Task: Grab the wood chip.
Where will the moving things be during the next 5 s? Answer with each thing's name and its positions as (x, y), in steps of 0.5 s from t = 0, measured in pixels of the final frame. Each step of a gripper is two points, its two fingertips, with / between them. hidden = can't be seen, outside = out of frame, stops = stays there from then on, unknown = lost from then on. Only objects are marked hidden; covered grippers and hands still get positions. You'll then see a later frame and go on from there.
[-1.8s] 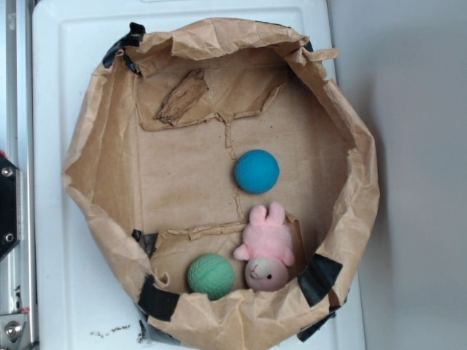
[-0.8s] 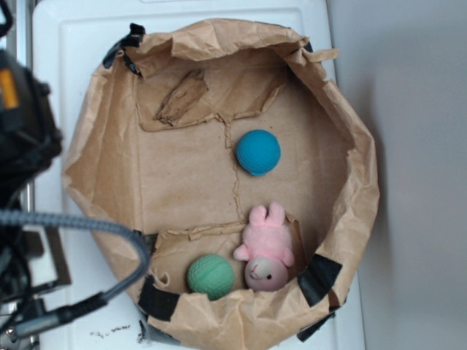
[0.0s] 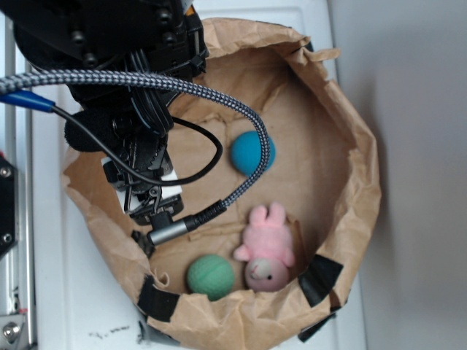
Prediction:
brown wood chip: (182, 98) (182, 98) hidden hidden hidden hidden hidden hidden hidden (214, 89) (216, 88)
blue ball: (252, 153) (254, 154) (254, 154) (254, 155) (254, 155) (255, 154) (260, 145) (263, 133) stops
black robot gripper: (133, 104)/(146, 174) (183, 95)/(214, 147) (172, 100)/(207, 141) (161, 103)/(196, 141) (159, 106)/(193, 144) (166, 106)/(198, 143) (184, 97)/(213, 129) (195, 82)/(216, 108) (185, 77)/(205, 102) (188, 71)/(206, 92) (206, 62)/(233, 88)

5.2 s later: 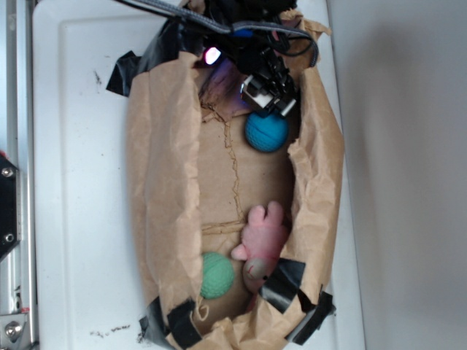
brown wood chip: (217, 87) (231, 86) (235, 86) (231, 95) (223, 87) (223, 87) (223, 87) (223, 87) (223, 87) (223, 87) hidden
blue ball: (266, 131) (276, 128) (279, 125) (265, 136) (239, 136) stops
black robot gripper: (213, 58)/(247, 87) (233, 62)/(265, 91) (242, 63)/(269, 88) (222, 69)/(241, 89) (172, 67)/(192, 87) (171, 67)/(189, 84) (185, 66)/(220, 90) (205, 69)/(244, 96) (214, 91)/(256, 115) (221, 114)/(264, 135) (228, 123)/(270, 145)

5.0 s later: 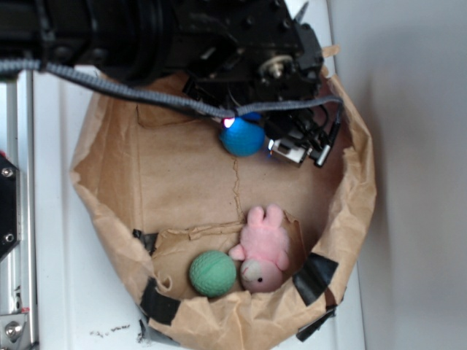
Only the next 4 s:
brown wood chip: hidden (224, 89) (229, 96) (230, 96) (229, 95) (222, 95) (221, 94) (217, 98) (214, 104)
blue ball: (242, 134) (243, 134) (244, 133) (244, 133) (243, 133) (241, 132) (239, 131) (240, 136) (246, 149)
black robot gripper: (228, 123)/(270, 145) (217, 82)/(257, 106) (243, 69)/(281, 94) (244, 72)/(282, 96) (236, 71)/(271, 99) (220, 75)/(252, 102) (217, 80)/(244, 104) (222, 84)/(239, 100) (222, 86)/(237, 100)

